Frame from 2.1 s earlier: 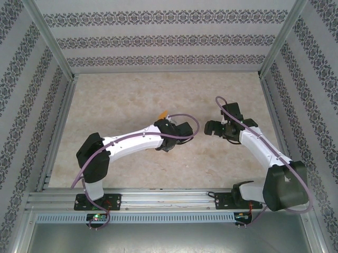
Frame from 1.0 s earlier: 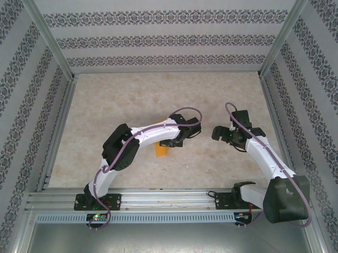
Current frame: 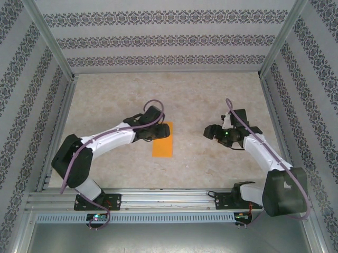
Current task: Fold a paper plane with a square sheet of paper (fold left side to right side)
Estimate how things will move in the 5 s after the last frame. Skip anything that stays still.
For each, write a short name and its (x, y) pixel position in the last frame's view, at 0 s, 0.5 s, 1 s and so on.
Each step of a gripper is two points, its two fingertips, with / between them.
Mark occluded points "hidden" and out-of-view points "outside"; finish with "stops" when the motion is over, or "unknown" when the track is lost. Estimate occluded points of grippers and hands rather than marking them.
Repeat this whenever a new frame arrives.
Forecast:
robot's left gripper: (157, 134)/(167, 132) (151, 132)/(158, 129) (149, 134)/(155, 132) (149, 136)/(155, 134) (153, 141)/(158, 139) (153, 143)/(158, 141) (154, 143)/(158, 141) (155, 142)/(159, 139) (156, 140)/(161, 137) (156, 140)/(160, 138) (158, 139)/(158, 139)
robot's right gripper: (205, 134)/(215, 139) (179, 140)/(179, 140) (172, 141)/(172, 141) (172, 143)/(172, 143) (173, 143)/(173, 143) (173, 143)/(173, 143) (173, 143)/(173, 143) (173, 143)/(173, 143) (173, 143)/(173, 143) (173, 143)/(173, 143) (171, 138)/(176, 139)

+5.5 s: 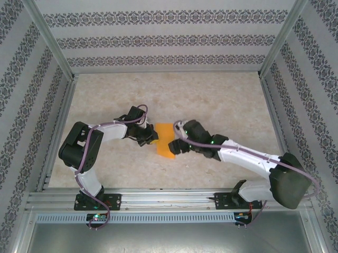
robot's left gripper: (158, 140)/(158, 140) (158, 141)/(158, 141) (159, 141)/(159, 141) (156, 141)/(160, 139) (155, 131)/(157, 130) (161, 136)/(162, 136) stops
robot's right gripper: (171, 145)/(184, 139) (164, 164)/(173, 151) (158, 155)/(163, 149) (161, 154)/(161, 154) (164, 155)/(164, 155) (163, 156)/(163, 156) (166, 155)/(166, 154) (169, 151)/(169, 151) (171, 150)/(171, 150) stops

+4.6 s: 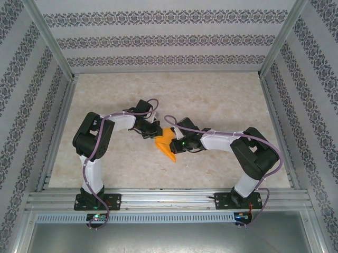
robot's left gripper: (162, 136)/(162, 136) (162, 136)/(162, 136) (162, 136)/(162, 136) (162, 136)/(162, 136) (162, 136)/(164, 135) (158, 132)/(159, 132) (164, 145)/(165, 145) (164, 147)/(165, 147) stops
robot's right gripper: (172, 149)/(172, 149) (171, 148)/(171, 148) (171, 148)/(171, 148) (172, 149)/(172, 149) (172, 149)/(172, 149) (171, 149)/(171, 149) (171, 149)/(171, 149) (171, 149)/(171, 149) (171, 149)/(171, 149) (170, 149)/(172, 149) (172, 143)/(177, 143)

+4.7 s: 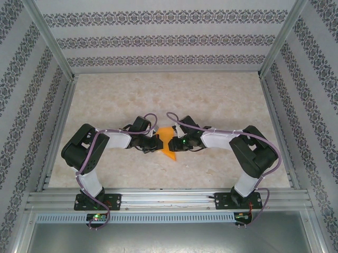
robot's right gripper: (170, 148)/(174, 148) (173, 148)/(175, 148) (170, 156)/(171, 156) (171, 158)/(171, 159) (172, 160)/(172, 160) (172, 160)/(172, 161) (172, 161)/(173, 162) (176, 166)/(177, 166) (175, 161)/(175, 161) (171, 159)/(171, 159) (173, 159)/(173, 159)

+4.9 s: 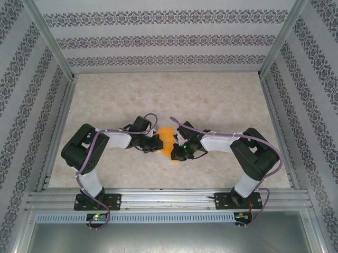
robot's left gripper: (163, 149)/(164, 149) (161, 146)/(162, 146) (165, 151)/(165, 151) (168, 153)/(168, 152) (167, 153)/(167, 153) (165, 151)/(165, 151) (156, 144)/(156, 144) (152, 136)/(152, 136) (163, 149)/(164, 149) stops

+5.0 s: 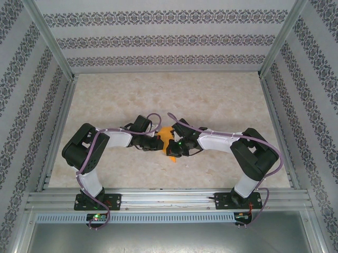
robot's left gripper: (164, 148)/(164, 148) (163, 148)/(164, 148) (163, 148)/(164, 148) (163, 148)/(164, 148) (164, 148)/(164, 148) (164, 147)/(164, 147) (162, 132)/(167, 131) (146, 131)/(153, 129) stops
robot's right gripper: (168, 155)/(168, 155) (164, 152)/(164, 152) (165, 154)/(165, 154) (167, 155)/(167, 155) (173, 160)/(173, 160) (181, 164)/(181, 165) (178, 147)/(186, 148) (172, 143)/(178, 142) (169, 142)/(174, 141) (169, 144)/(173, 143) (170, 145)/(176, 144)

